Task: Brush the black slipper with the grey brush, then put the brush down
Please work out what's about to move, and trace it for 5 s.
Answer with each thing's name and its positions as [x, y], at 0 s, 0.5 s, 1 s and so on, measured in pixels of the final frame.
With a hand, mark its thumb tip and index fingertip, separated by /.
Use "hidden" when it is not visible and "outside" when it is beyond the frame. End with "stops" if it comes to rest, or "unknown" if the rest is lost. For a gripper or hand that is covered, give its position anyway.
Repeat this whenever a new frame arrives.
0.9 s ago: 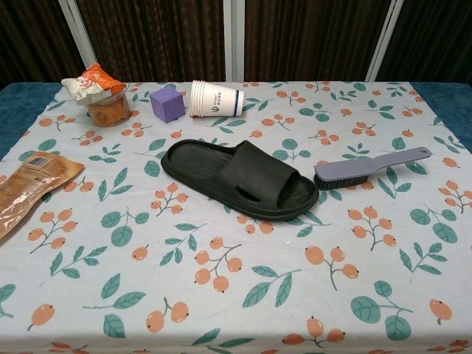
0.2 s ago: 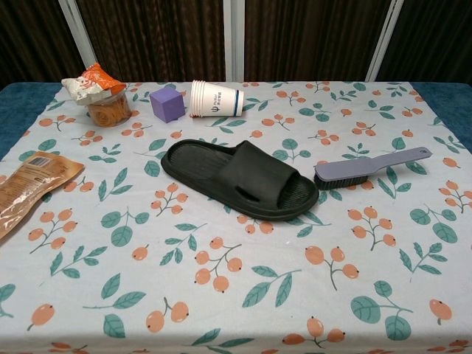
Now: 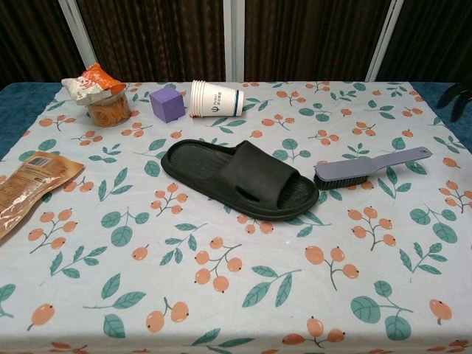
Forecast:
grey brush: [367, 167] [367, 167] [367, 167] [369, 164] [372, 154] [366, 142] [382, 81] [367, 79] [360, 88] [343, 117] [301, 133]
left robot hand: outside outside outside outside outside outside outside [152, 165]/[207, 105] [171, 179]/[222, 128] [177, 181]/[219, 144] [179, 180]/[219, 147]
right robot hand: [452, 121]/[437, 107] [411, 181]/[386, 153] [401, 189]/[381, 159] [395, 184]/[381, 152] [390, 180]/[381, 146] [385, 156]/[380, 147] [417, 106]/[402, 94] [404, 105]/[387, 91] [397, 114]/[380, 100] [380, 138]/[363, 125] [337, 147]/[321, 135]

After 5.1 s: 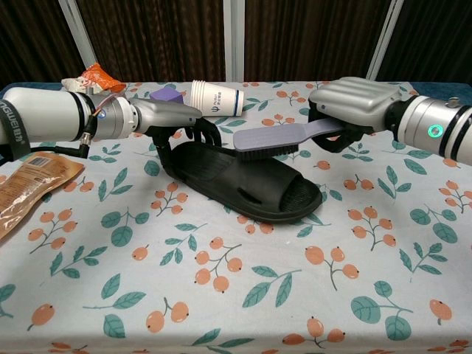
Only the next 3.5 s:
grey brush: [292, 136] [307, 159] [299, 144] [300, 162] [287, 151] [318, 160] [348, 148] [353, 159]
left robot hand: [180, 180]/[220, 148] [177, 180]/[218, 148] [176, 180]/[217, 148] [174, 180]/[215, 148] [175, 180]/[216, 148] [170, 172]/[211, 136] [152, 136]/[189, 80] [72, 119]/[105, 47]
right robot hand: [327, 148]/[312, 136] [343, 170]/[326, 159] [336, 158]/[318, 147] [336, 173]/[319, 162] [322, 161]/[306, 151] [353, 171]/[338, 161] [372, 150]/[366, 138] [400, 170]/[366, 118]

